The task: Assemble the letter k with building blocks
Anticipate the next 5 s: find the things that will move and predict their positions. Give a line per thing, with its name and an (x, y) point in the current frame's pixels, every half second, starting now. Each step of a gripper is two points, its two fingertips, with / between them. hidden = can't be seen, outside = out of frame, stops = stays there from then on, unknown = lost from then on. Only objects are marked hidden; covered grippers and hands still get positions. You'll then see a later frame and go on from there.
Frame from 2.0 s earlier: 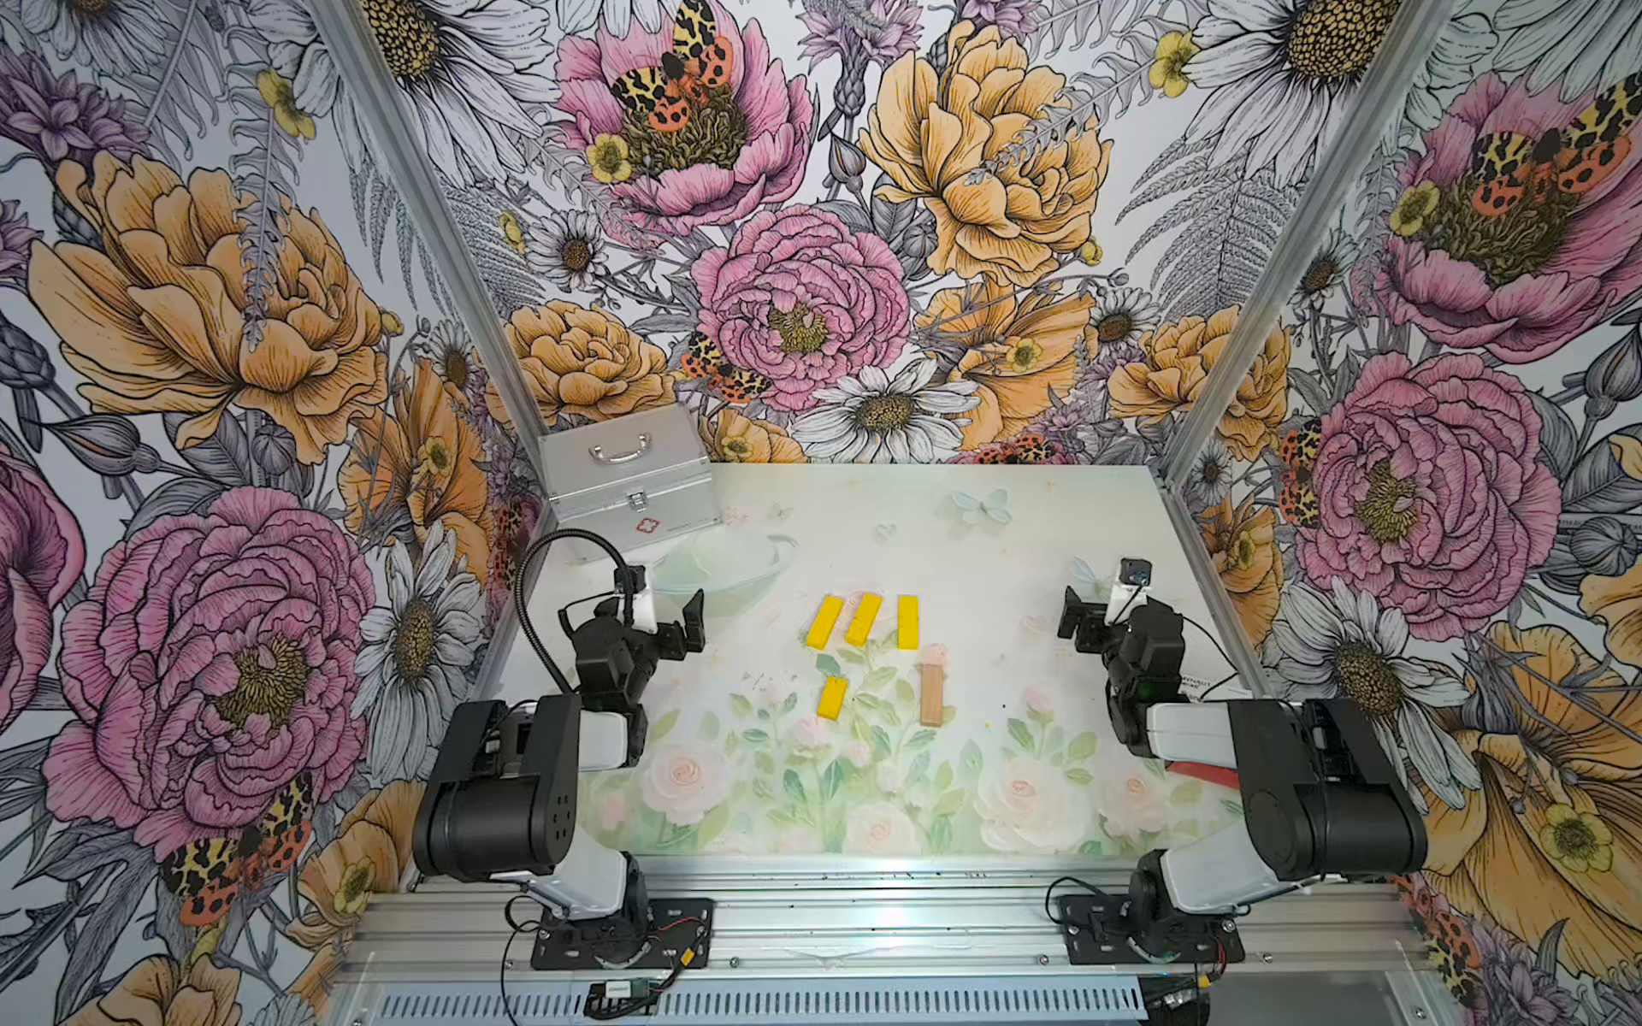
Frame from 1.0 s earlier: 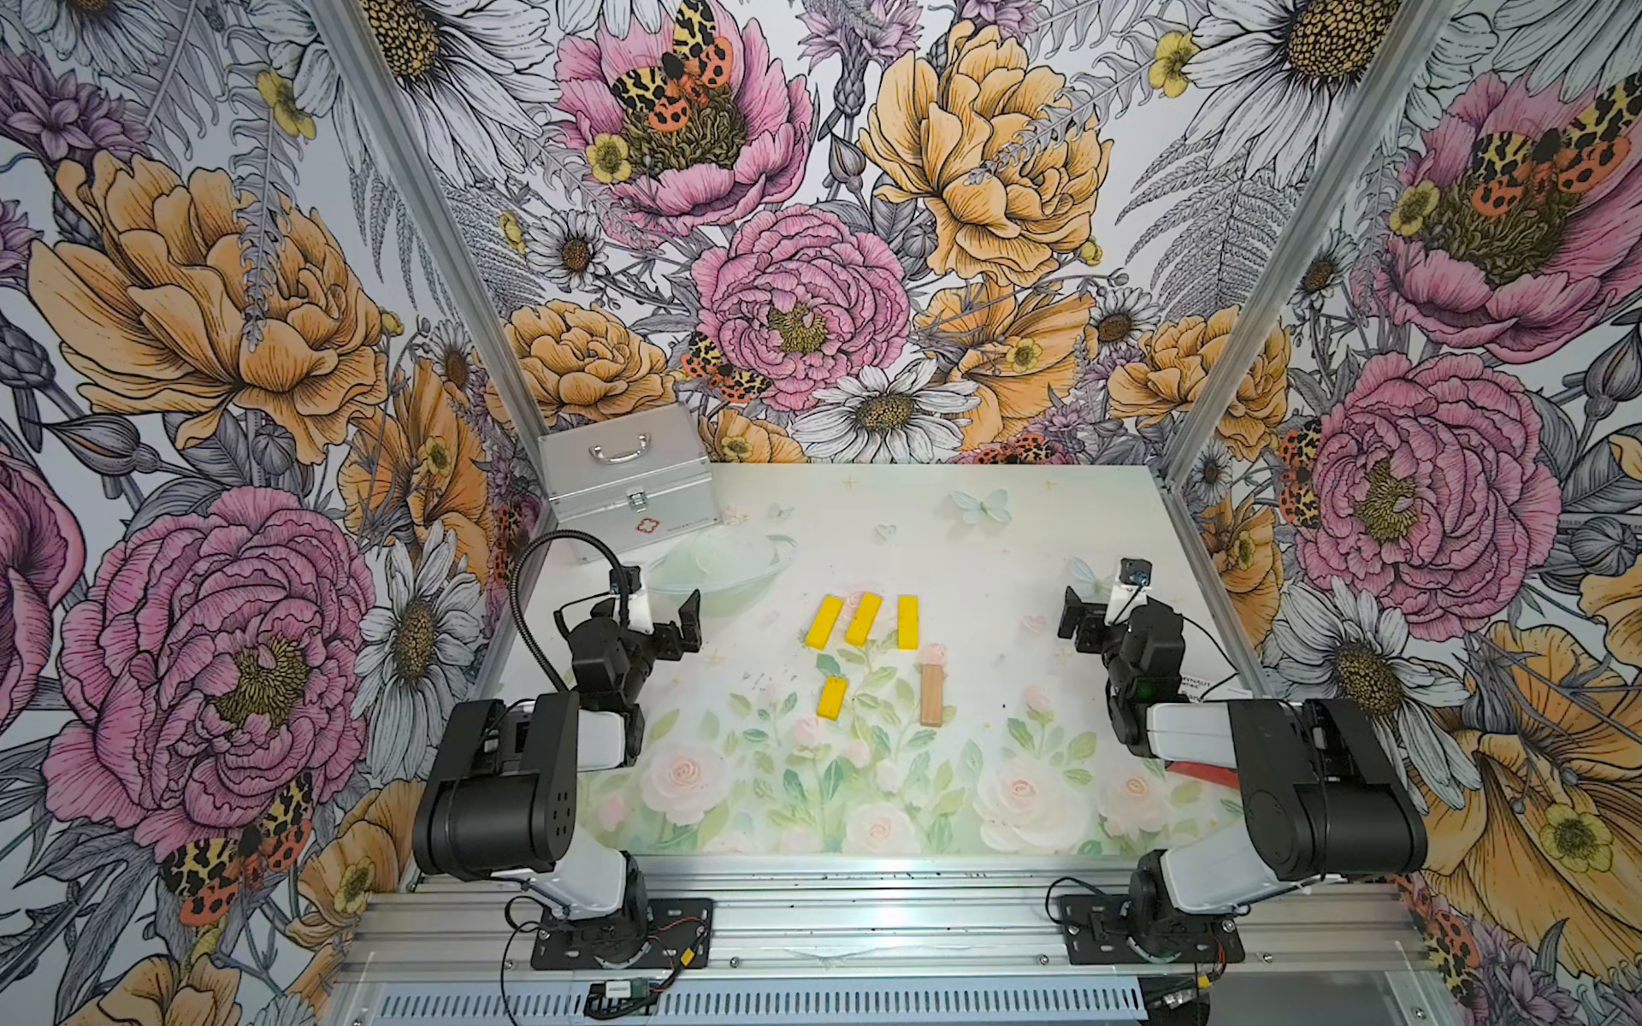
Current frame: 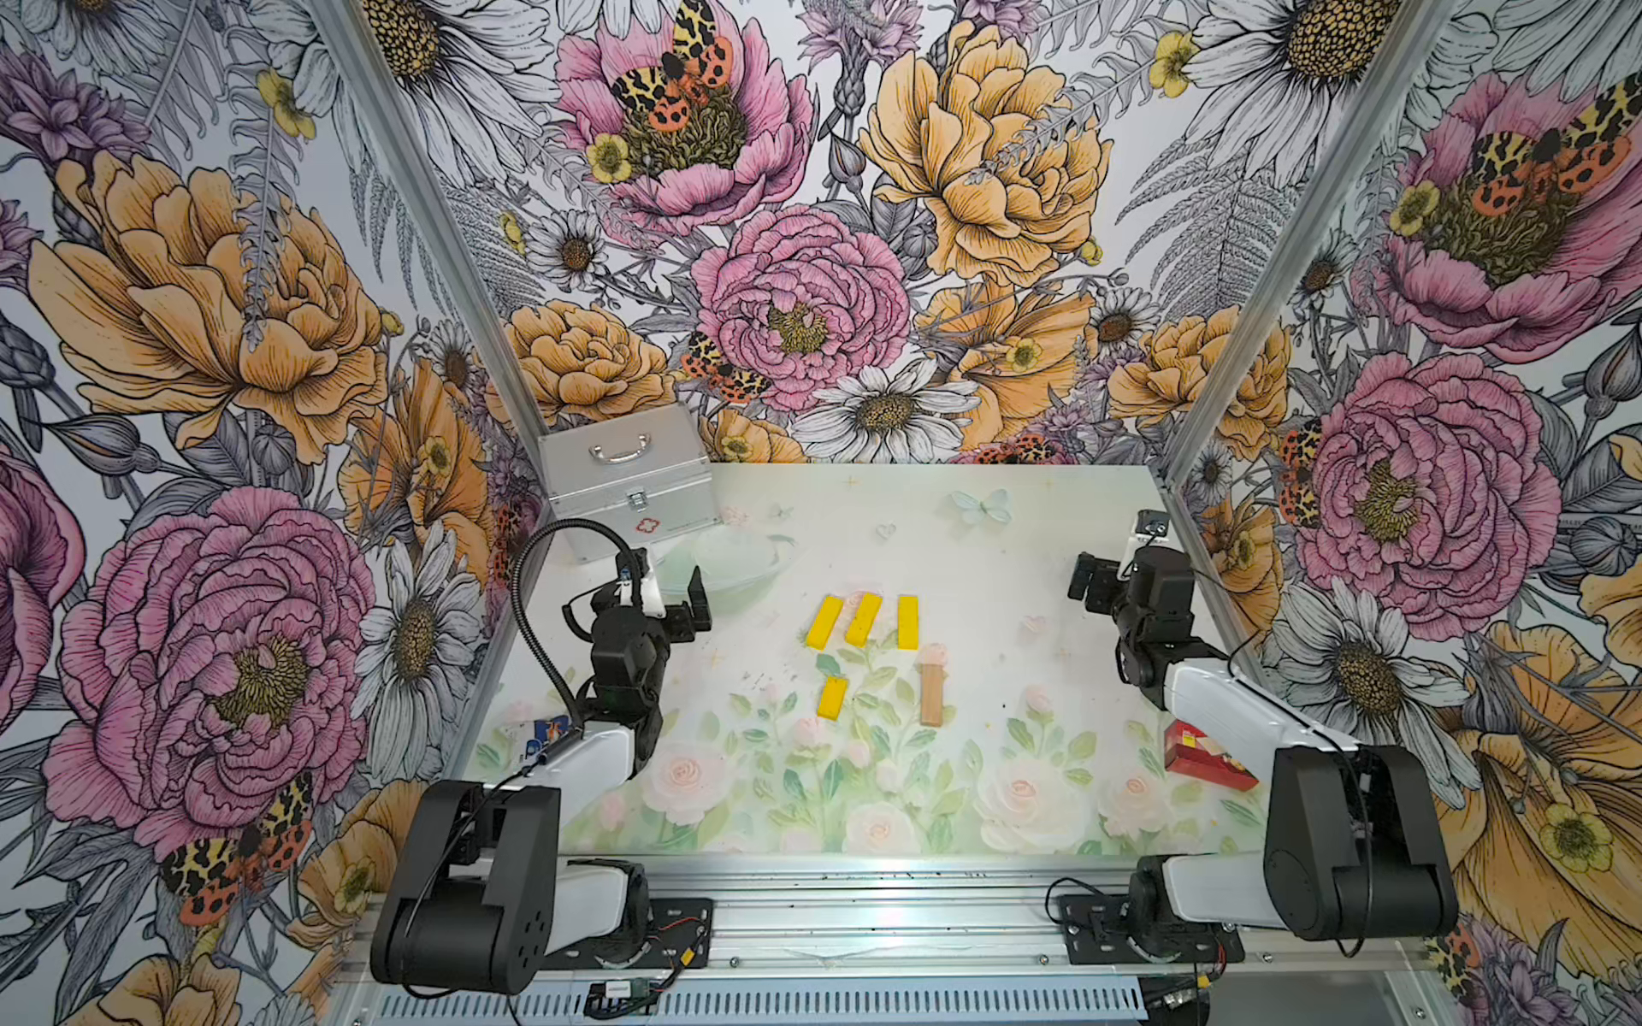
yellow block: (824, 621) (824, 621) (824, 621) hidden hidden hidden (818, 621) (803, 585) (806, 577) hidden hidden
left gripper: (698, 567)/(708, 621) (764, 545)/(768, 594) (826, 600)/(821, 644) (808, 623)/(844, 631) (808, 623)/(839, 631) (810, 621)/(837, 629) (808, 618)/(834, 623) (793, 582)/(818, 585) (790, 580)/(821, 582) (790, 598)/(824, 600) (790, 616)/(826, 618)
right gripper: (1080, 554)/(1070, 595) (1002, 563)/(999, 601) (885, 598)/(898, 628) (872, 618)/(890, 646) stops

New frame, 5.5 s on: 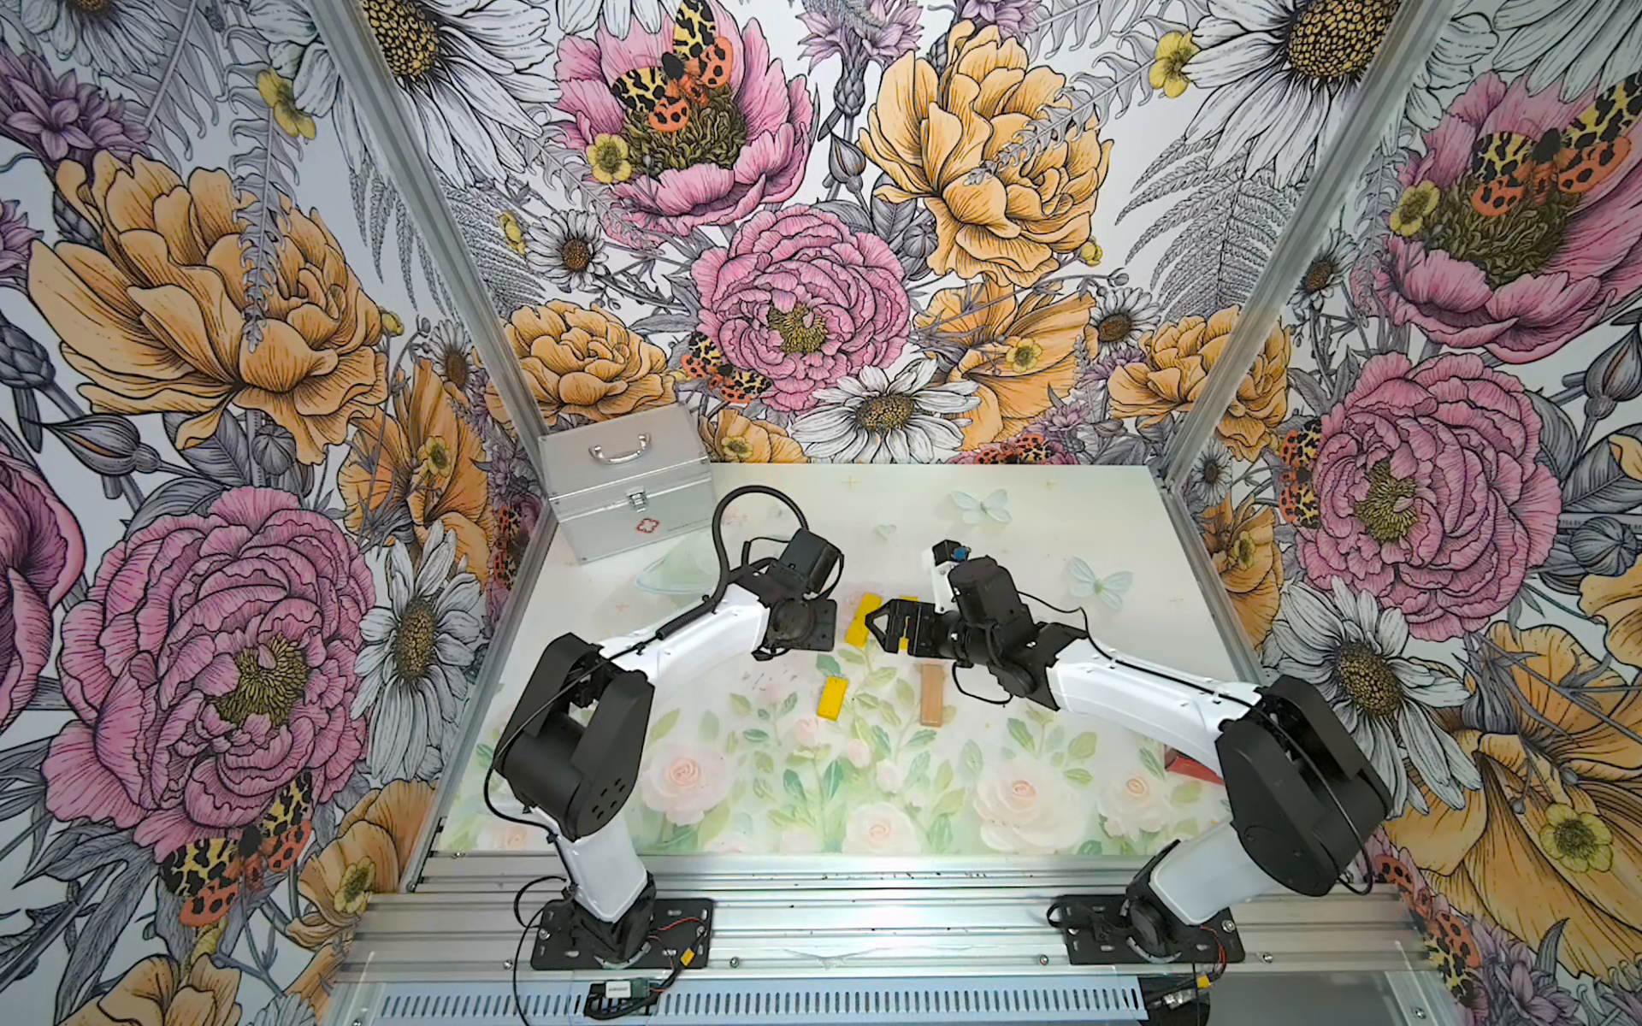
short yellow block: (831, 695) hidden hidden (831, 695) (831, 695) (814, 681) (800, 654) (799, 637) stops
left gripper: (790, 634)/(829, 636) (808, 695)/(847, 698) (813, 703)/(852, 708) (818, 695)/(849, 700) (818, 693)/(847, 698) (802, 677)/(830, 681) (787, 648)/(815, 651) (787, 632)/(815, 634) stops
right gripper: (865, 621)/(890, 652) (885, 644)/(913, 677) (911, 675)/(939, 713) (911, 675)/(939, 713) (909, 673)/(937, 711) (902, 664)/(930, 701) (892, 653)/(920, 689) (886, 649)/(914, 685) stops

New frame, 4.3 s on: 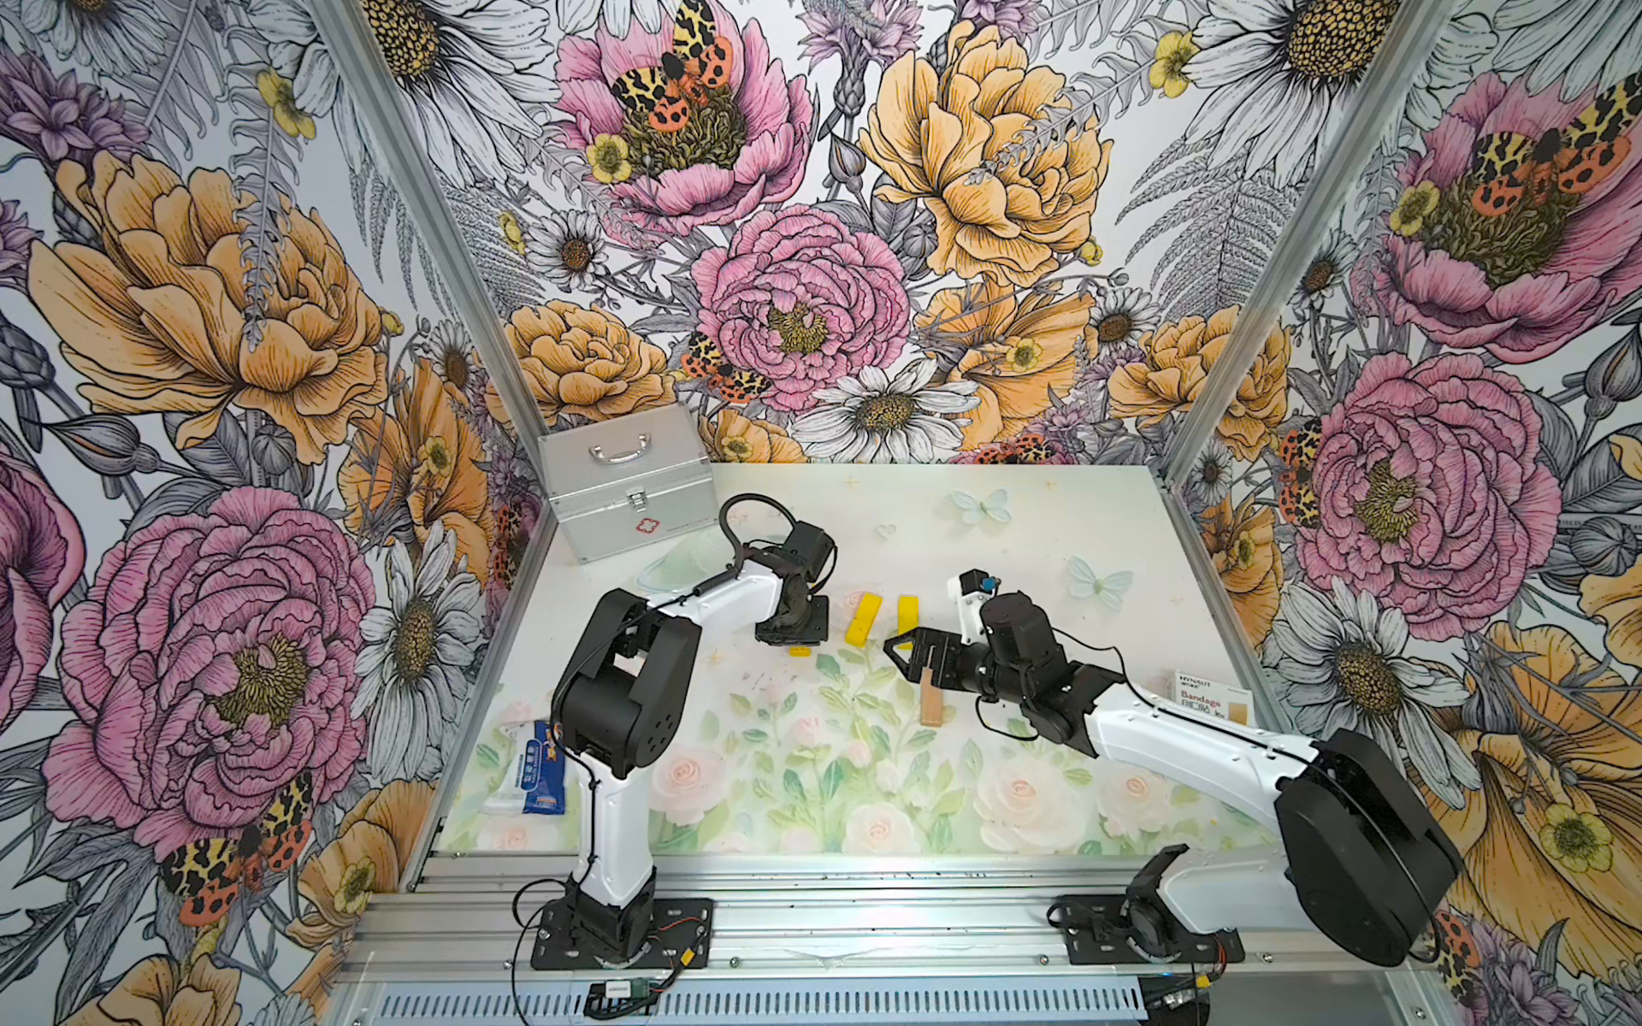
left gripper: (788, 628)/(816, 631) (788, 628)/(816, 631) (788, 624)/(816, 627) (788, 619)/(816, 622) (788, 618)/(816, 621) (788, 615)/(816, 618) (788, 613)/(816, 616) (788, 613)/(816, 616) (787, 614)/(817, 617) (787, 614)/(821, 616) (818, 619)/(853, 623)

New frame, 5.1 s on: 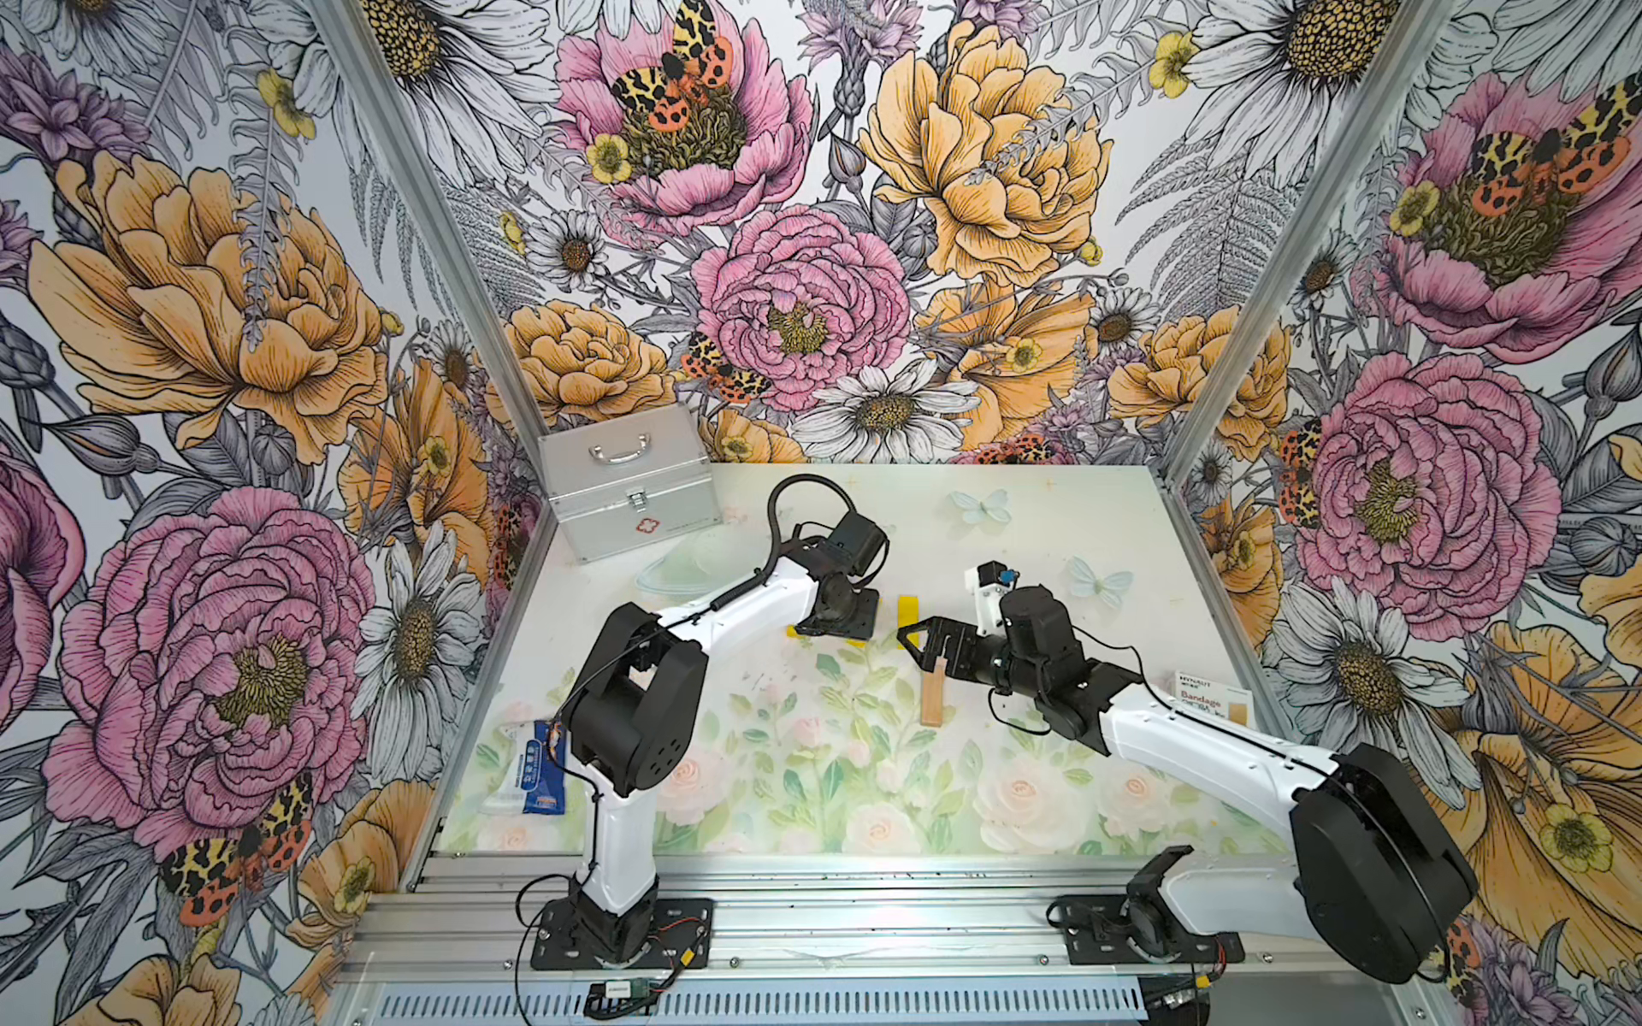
yellow block: (862, 618) (862, 618) (862, 618) (862, 618) (862, 618) (862, 620) (858, 629) (832, 639) (802, 660) (792, 667) (791, 670)
left gripper: (831, 623)/(867, 628) (844, 618)/(880, 625) (849, 617)/(884, 625) (851, 618)/(880, 626) (850, 617)/(876, 624) (849, 618)/(875, 625) (845, 624)/(871, 632) (820, 636)/(847, 642) (789, 657)/(817, 662) (780, 665)/(808, 670) (778, 668)/(807, 673)
right gripper: (895, 634)/(926, 669) (923, 626)/(952, 664) (938, 622)/(965, 660) (942, 621)/(967, 659) (942, 621)/(967, 659) (942, 623)/(969, 661) (940, 625)/(968, 664) (931, 630)/(959, 666) (921, 637)/(949, 671) (916, 634)/(944, 669) (908, 624)/(936, 660)

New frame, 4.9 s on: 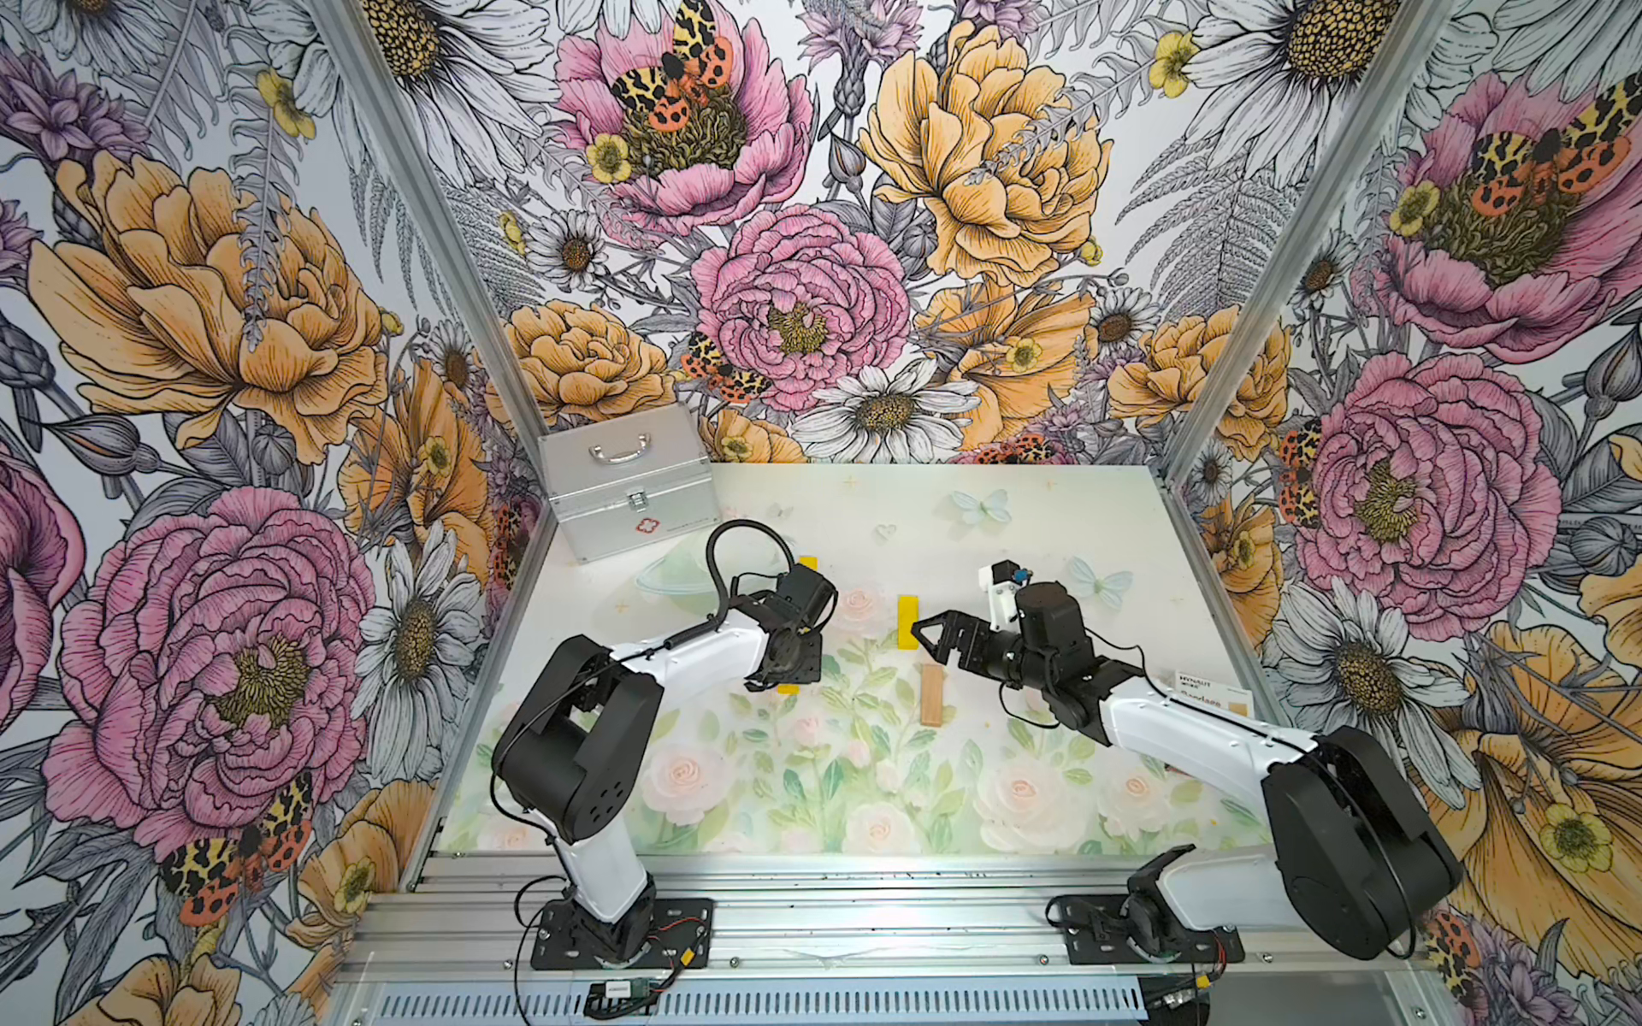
left gripper: (777, 667)/(806, 672) (783, 672)/(811, 677) (780, 670)/(809, 675) (782, 661)/(810, 666) (783, 659)/(811, 664) (773, 661)/(806, 664) (761, 654)/(796, 655) (762, 638)/(796, 639) (781, 635)/(815, 638) stops
right gripper: (911, 626)/(939, 662) (895, 618)/(924, 652) (880, 625)/(910, 658) stops

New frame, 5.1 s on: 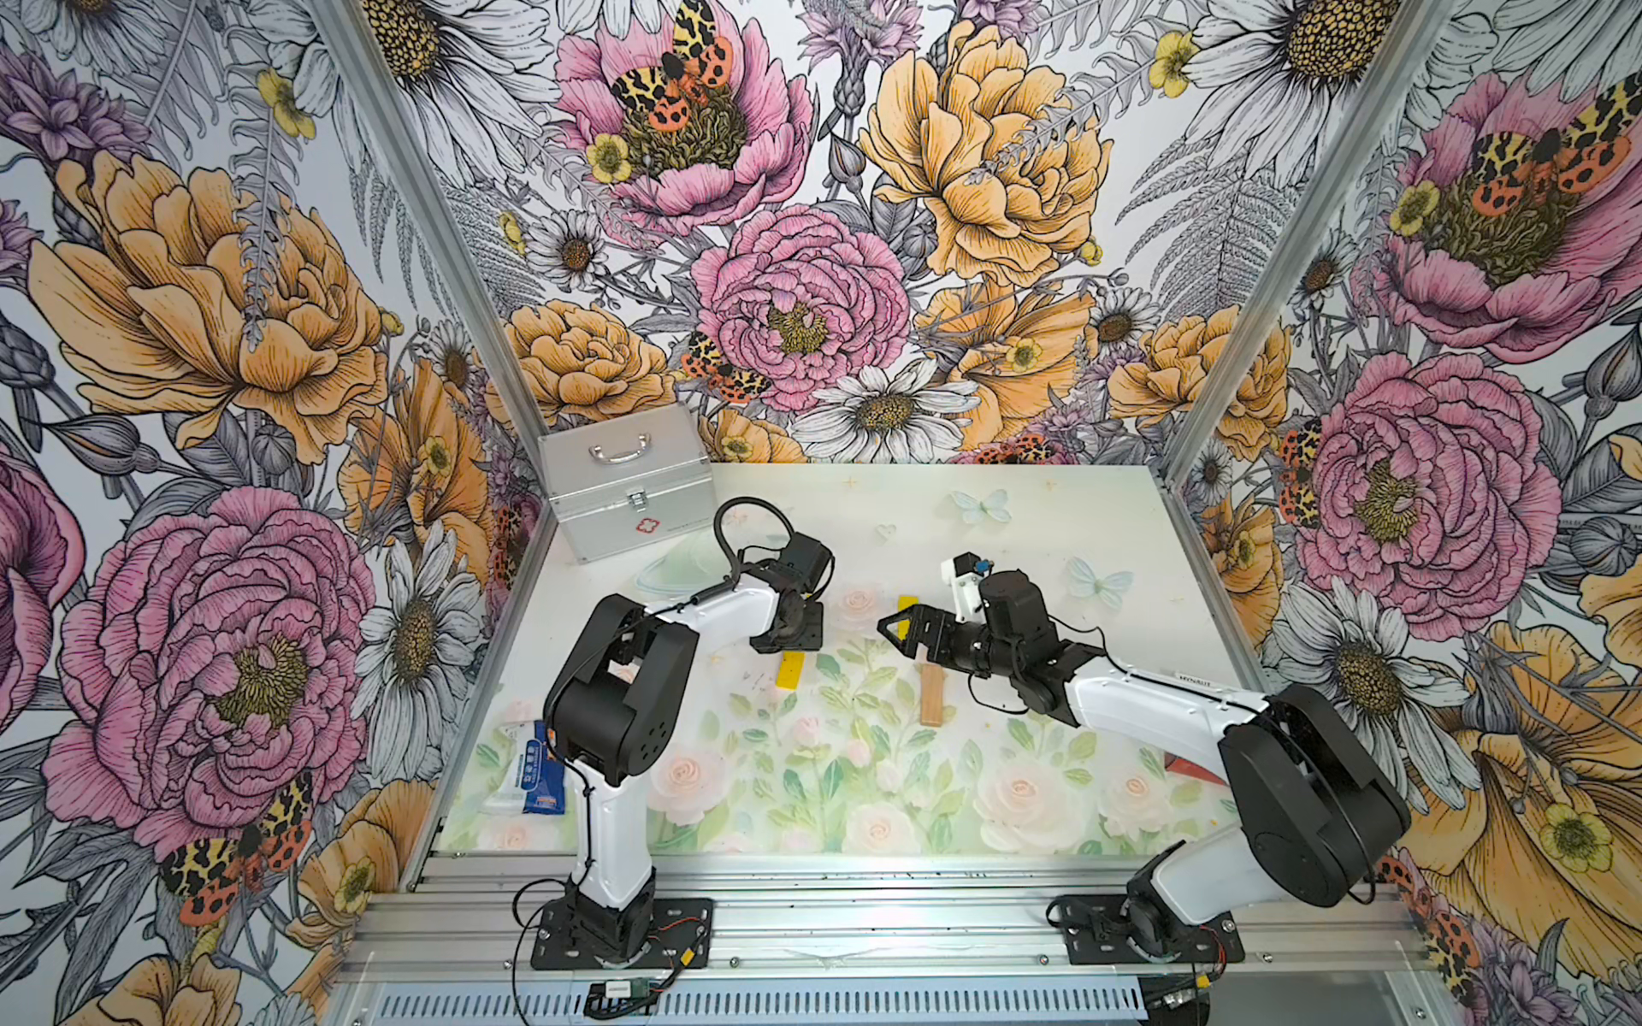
left gripper: (783, 636)/(811, 639) (778, 642)/(809, 645) (775, 662)/(811, 665) (778, 669)/(811, 672) (779, 669)/(813, 672) (772, 664)/(807, 664) (769, 639)/(804, 647) (768, 604)/(801, 624) (767, 572)/(798, 603) stops
right gripper: (877, 623)/(908, 657) (877, 623)/(908, 657) (877, 623)/(908, 657) (877, 623)/(908, 657) (877, 623)/(908, 657) (877, 623)/(908, 657) (883, 619)/(912, 645) (891, 613)/(918, 629) stops

